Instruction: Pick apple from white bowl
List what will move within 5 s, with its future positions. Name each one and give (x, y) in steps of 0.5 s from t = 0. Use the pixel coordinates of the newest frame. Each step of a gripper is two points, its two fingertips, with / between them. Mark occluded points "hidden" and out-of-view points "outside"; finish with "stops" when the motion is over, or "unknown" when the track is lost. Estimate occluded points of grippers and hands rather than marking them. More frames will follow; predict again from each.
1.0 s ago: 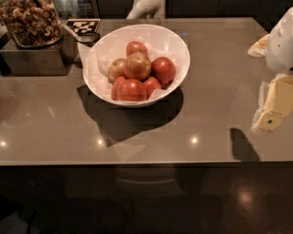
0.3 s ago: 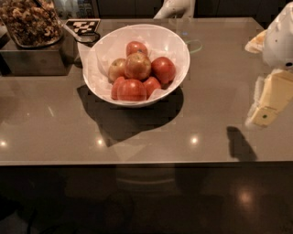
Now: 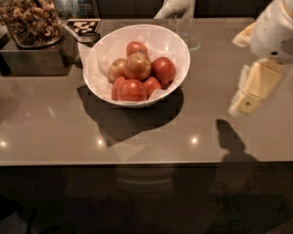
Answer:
robot gripper with cream fingers: (233, 113)/(234, 42) (206, 103)/(211, 40) (201, 105)/(207, 42) (184, 102)/(191, 40) (166, 99)/(175, 39) (156, 92)/(165, 39) (146, 85)/(155, 39) (139, 84)/(147, 36) (132, 83)/(139, 33) (125, 76)/(131, 33) (119, 69)/(124, 33)

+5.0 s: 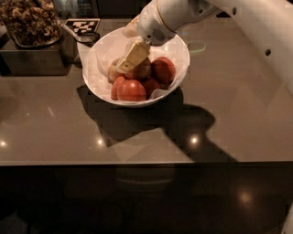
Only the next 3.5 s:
red-green apple: (138, 66) (138, 66) (138, 66) (138, 66) (138, 66) (139, 64) (140, 61) (140, 59)
robot gripper with cream fingers: (119, 69)/(124, 33) (126, 76)/(131, 40) (127, 78)/(132, 45) (129, 78)/(134, 48) (131, 79)/(136, 53) (134, 78)/(140, 49) (137, 77)/(143, 46) (138, 76)/(146, 43)

